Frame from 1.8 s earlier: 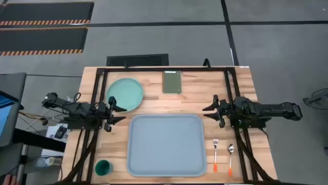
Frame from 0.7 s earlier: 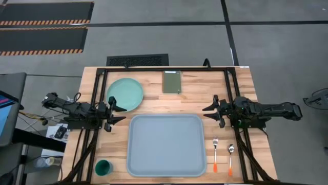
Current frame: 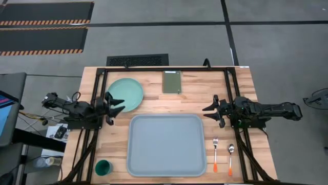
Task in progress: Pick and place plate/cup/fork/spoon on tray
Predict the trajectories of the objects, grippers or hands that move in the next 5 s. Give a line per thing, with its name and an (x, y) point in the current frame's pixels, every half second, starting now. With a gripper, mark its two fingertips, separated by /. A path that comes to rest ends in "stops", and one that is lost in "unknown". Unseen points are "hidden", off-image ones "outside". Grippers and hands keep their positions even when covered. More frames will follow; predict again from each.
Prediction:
robot's left gripper: (125, 102)/(125, 107) (122, 96)/(123, 101) (117, 90)/(118, 94) (117, 85)/(120, 89) (116, 78)/(124, 82) (126, 72)/(132, 74) (122, 74)/(129, 77) (115, 96)/(122, 99) (124, 128)/(128, 132) (116, 154)/(120, 160) (111, 155)/(114, 162)
robot's right gripper: (203, 115)/(202, 110) (206, 110)/(204, 106) (209, 104)/(207, 100) (209, 103)/(207, 99) (208, 100)/(207, 95) (209, 101)/(207, 96) (208, 103)/(206, 98) (207, 107)/(205, 102) stops

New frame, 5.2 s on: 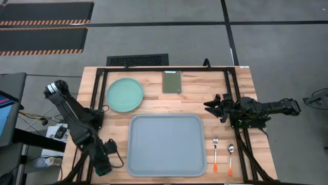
dark green cup: (104, 168) (104, 168) (104, 168) (104, 168) (105, 167) (122, 141) (136, 114) (138, 117) (147, 121) (158, 121) (169, 121)
robot's left gripper: (105, 161)/(107, 171) (101, 153)/(104, 162) (101, 155)/(103, 166) (102, 155)/(103, 163) (102, 159)/(102, 160) (117, 138)/(117, 138) (132, 109)/(132, 109) (133, 113)/(133, 113) (142, 118)/(142, 118) (167, 118)/(167, 118) (176, 116)/(176, 116)

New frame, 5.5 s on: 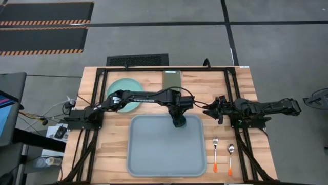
robot's left gripper: (177, 116)/(177, 116) (179, 115)/(179, 117) (180, 113)/(181, 117) (181, 110)/(182, 114) (154, 92)/(156, 96) (123, 94)/(128, 95) (123, 107)/(127, 106) (123, 113)/(126, 111) (126, 110)/(130, 110) (131, 87)/(135, 87) (120, 73)/(124, 75)

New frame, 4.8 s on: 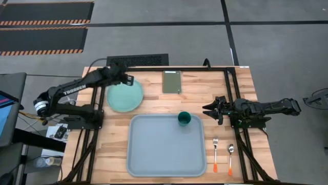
mint green plate: (125, 95) (125, 95) (125, 95) (126, 95) (132, 97) (133, 98) (134, 96) (136, 93) (137, 90) (139, 85) (143, 81)
robot's left gripper: (123, 76)/(127, 77) (119, 76)/(123, 76) (121, 74)/(124, 76) (120, 76)/(123, 78) (121, 78)/(124, 81) (123, 78)/(126, 80) (123, 80)/(125, 82) (122, 84)/(125, 86) (123, 83)/(123, 83) (124, 80)/(124, 80) (125, 74)/(125, 74)

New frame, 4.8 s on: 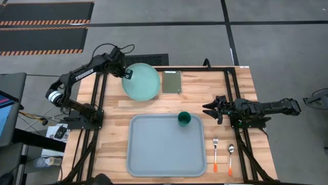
mint green plate: (141, 82) (147, 79) (153, 101) (156, 130) (163, 143) (174, 146) (178, 150) (179, 152) (179, 152) (179, 151) (182, 153)
robot's left gripper: (124, 75)/(124, 75) (128, 74)/(128, 74) (135, 91)/(135, 91) (139, 119)/(139, 119) (149, 138)/(149, 138) (156, 140)/(156, 140) (157, 146)/(157, 146) (160, 147)/(160, 147) (159, 145)/(159, 145) (159, 144)/(159, 144) (162, 143)/(164, 144)

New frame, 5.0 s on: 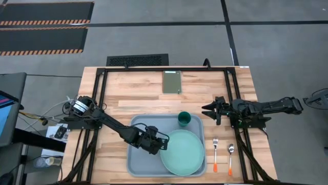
orange-handled fork: (215, 155) (215, 155) (215, 155) (215, 155) (215, 155) (215, 155) (214, 156) (212, 157) (211, 158) (213, 154) (214, 144)
robot's left gripper: (162, 143)/(164, 144) (163, 140)/(165, 141) (163, 139)/(166, 141) (161, 126)/(164, 129) (158, 126)/(160, 129) (155, 126)/(157, 130) (154, 126)/(156, 130) (154, 126)/(156, 130) (154, 124)/(156, 128) (153, 121)/(156, 124) (153, 117)/(156, 121)
robot's right gripper: (202, 112)/(202, 108) (202, 113)/(202, 108) (202, 112)/(202, 108) (209, 120)/(210, 117) (215, 131)/(218, 129) (217, 138)/(219, 134) (215, 140)/(216, 135) (215, 140)/(215, 139) (214, 139)/(214, 139) (216, 136)/(216, 136) (219, 130)/(219, 130)

